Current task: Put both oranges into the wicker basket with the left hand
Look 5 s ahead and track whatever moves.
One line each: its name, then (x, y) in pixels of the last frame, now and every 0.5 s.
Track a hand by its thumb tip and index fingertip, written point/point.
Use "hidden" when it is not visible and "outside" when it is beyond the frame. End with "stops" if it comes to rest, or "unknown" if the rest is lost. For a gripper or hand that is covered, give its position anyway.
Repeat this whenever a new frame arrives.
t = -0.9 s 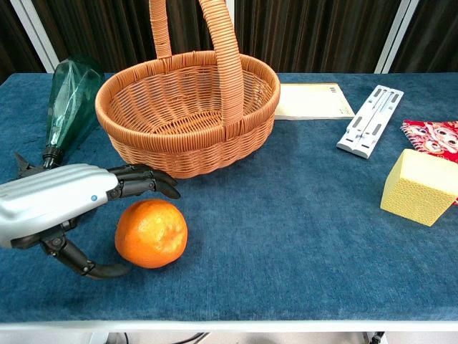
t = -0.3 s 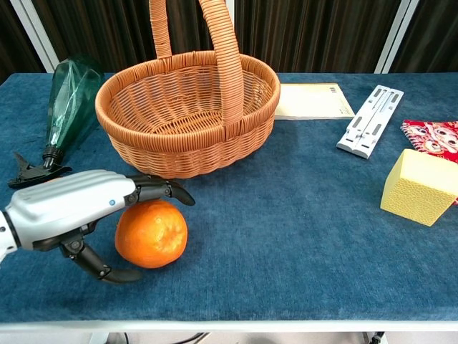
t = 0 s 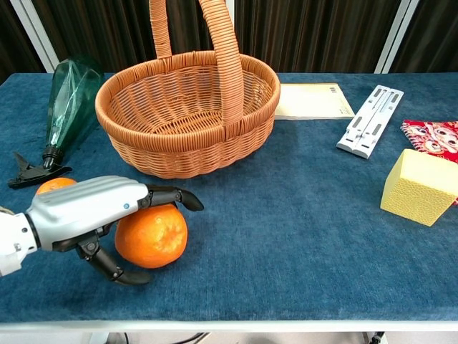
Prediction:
large orange: (151, 234) (132, 207) (99, 121) (126, 64) (174, 95) (202, 99) (208, 95) stops
small orange: (60, 200) hidden (60, 200) (60, 200) (60, 200) (60, 200) (60, 200) (60, 200) (60, 200) (59, 202) (43, 157)
left robot hand: (151, 278)/(202, 209) (144, 242)/(175, 193) (117, 157)/(143, 108) (145, 89)/(162, 52) (186, 113)/(203, 72) (187, 114)/(214, 57) (77, 121)/(108, 59) (3, 199)/(28, 137) (43, 228)/(80, 167) (57, 227)/(85, 186) (49, 184)/(71, 144)

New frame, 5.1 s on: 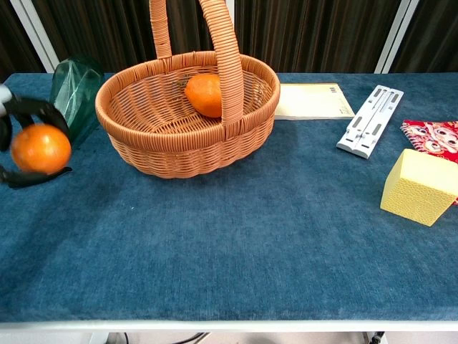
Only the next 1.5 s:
small orange: (41, 150) (100, 66) (166, 95) (177, 110)
left robot hand: (47, 177)/(69, 138) (104, 94)/(123, 55) (166, 114)/(183, 75) (165, 118)/(193, 58)

